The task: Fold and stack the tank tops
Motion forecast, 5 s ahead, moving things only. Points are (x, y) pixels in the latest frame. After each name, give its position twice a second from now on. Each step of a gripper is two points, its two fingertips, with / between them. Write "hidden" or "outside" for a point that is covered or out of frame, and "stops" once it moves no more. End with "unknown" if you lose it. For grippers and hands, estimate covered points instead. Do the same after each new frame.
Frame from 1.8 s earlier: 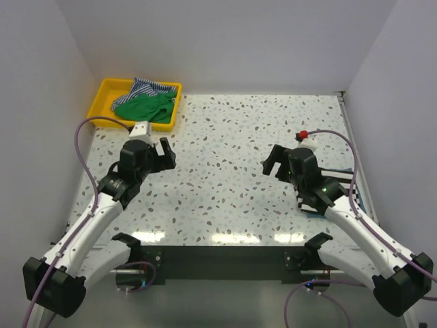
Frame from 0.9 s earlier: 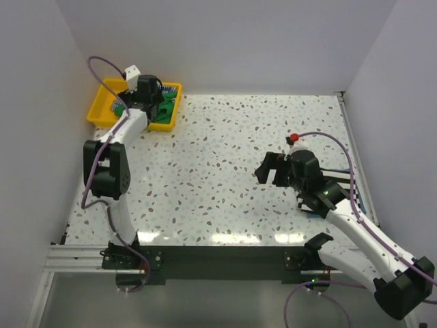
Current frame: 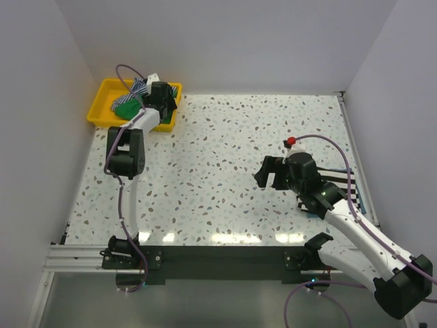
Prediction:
green tank top: (147, 108) (152, 103) (162, 95) (195, 88) (231, 146) (226, 162) (221, 177) (219, 184) stops
robot's left gripper: (157, 109)/(170, 104) (163, 103)/(164, 103) (150, 48)/(151, 48) (200, 21)/(201, 21) (207, 59)/(209, 58) (177, 145)/(191, 139) (182, 199)/(191, 197) (183, 211)/(192, 209) (189, 215)/(198, 213) (192, 218)/(200, 216) (197, 218)/(197, 218)
robot's right gripper: (255, 176)/(277, 176) (255, 177)/(277, 176) (253, 173)/(274, 173) (254, 161)/(276, 161) (250, 150)/(273, 151) (247, 184)/(267, 182) (252, 224)/(264, 220) (250, 237)/(257, 232) (249, 246)/(257, 241) (248, 249)/(257, 243) (252, 245)/(253, 244)

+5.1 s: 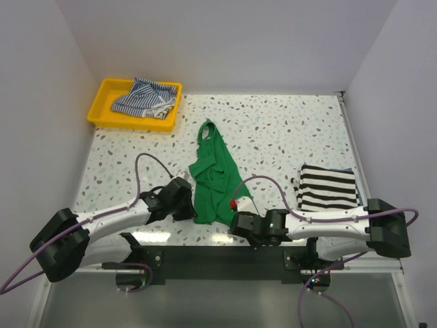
green tank top: (220, 184) (215, 167) (213, 148) (213, 130) (216, 89) (222, 107) (227, 146) (230, 161) (231, 165) stops
robot's left gripper: (196, 215)/(196, 215) (184, 153)/(184, 153) (141, 73)/(141, 73) (156, 64)/(156, 64) (168, 30)/(168, 30) (170, 95)/(170, 95) (179, 191)/(179, 191) (174, 197)/(174, 197) (170, 211)/(178, 205) (159, 160)/(168, 155) (128, 111)/(137, 104)
robot's right gripper: (253, 239)/(253, 239) (256, 171)/(256, 171) (284, 90)/(284, 90) (277, 71)/(277, 71) (279, 34)/(279, 34) (276, 119)/(276, 119) (272, 196)/(272, 196) (282, 207)/(282, 207) (282, 211)/(292, 219) (217, 195)/(228, 194) (169, 207)/(176, 204)

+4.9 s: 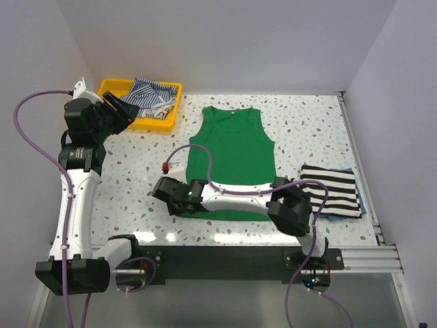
green tank top: (231, 166) (231, 166) (231, 166) (234, 167) (237, 169) (237, 170) (229, 171) (223, 173) (226, 175) (229, 176) (229, 176)
robot's left gripper: (129, 114)/(138, 107) (133, 112)/(141, 105) (141, 124)/(148, 118) (176, 152)/(184, 147) (185, 160)/(192, 156) (190, 155)/(192, 154) (183, 149)/(183, 149) (179, 140)/(179, 140) (200, 142)/(200, 142) (210, 145)/(210, 145) (213, 147)/(213, 147)
robot's right gripper: (173, 207)/(181, 204) (169, 208)/(175, 206) (175, 213)/(178, 212) (199, 220)/(199, 220) (207, 223)/(207, 223) (208, 225)/(208, 225) (189, 230)/(189, 230) (179, 225)/(179, 225) (207, 225)/(207, 225) (222, 227)/(222, 227) (225, 230)/(225, 230)

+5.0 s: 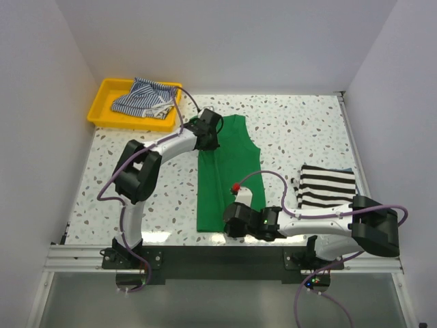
green tank top: (229, 176) (230, 177) (231, 178) (231, 178) (230, 178) (218, 176) (214, 175) (214, 175) (214, 175) (215, 175) (220, 175)
robot's left gripper: (213, 147)/(213, 147) (219, 148)/(220, 148) (218, 150)/(228, 150) (211, 134)/(225, 131) (205, 153)/(208, 153) (195, 139)/(203, 137) (191, 112)/(205, 109) (230, 194)/(240, 198) (234, 223)/(245, 229) (238, 230)/(238, 230) (243, 231)/(243, 231)
robot's right gripper: (225, 230)/(225, 230) (223, 231)/(223, 231) (224, 234)/(230, 234) (224, 219)/(233, 218) (215, 219)/(222, 217) (184, 212)/(190, 210) (206, 167)/(216, 168) (249, 155)/(257, 157) (248, 159)/(252, 160) (251, 158)/(251, 158) (259, 157)/(260, 157)

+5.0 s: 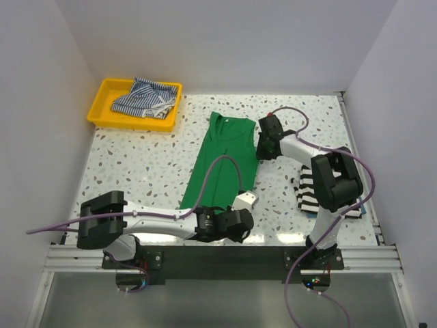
green tank top: (221, 175) (219, 174) (215, 175) (213, 175) (212, 176) (211, 176) (211, 176) (212, 176) (214, 176) stops
robot's left gripper: (244, 231)/(244, 231) (224, 225)/(224, 225) (209, 225)/(209, 225) (201, 227)/(201, 227) (198, 227)/(198, 227) (196, 223)/(200, 223) (208, 205)/(212, 205) (214, 209)/(216, 210) (215, 211)/(217, 211) (217, 212)/(218, 212) (218, 214)/(220, 214)
robot's right gripper: (259, 157)/(260, 158) (246, 148)/(247, 148) (226, 151)/(227, 151) (224, 150)/(225, 150) (222, 151)/(225, 151) (218, 150)/(224, 150) (215, 152)/(222, 152) (232, 136)/(245, 137) (252, 124)/(260, 127) (248, 128)/(254, 131) (251, 129)/(252, 129)

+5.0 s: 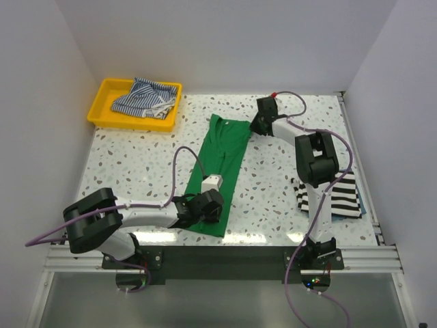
green tank top: (216, 177) (215, 183) (214, 186) stops
robot's left gripper: (218, 214)/(220, 214) (223, 221)/(224, 221) (220, 224)/(221, 224) (218, 225)/(219, 225) stops
robot's right gripper: (251, 129)/(252, 129) (242, 128)/(246, 128) (238, 131)/(247, 129) (240, 134)/(248, 133) (237, 130)/(245, 129) (248, 134)/(255, 135) (254, 134)/(259, 135) (248, 134)/(252, 135) (246, 134)/(250, 135) (243, 134)/(247, 135) (238, 132)/(242, 133)

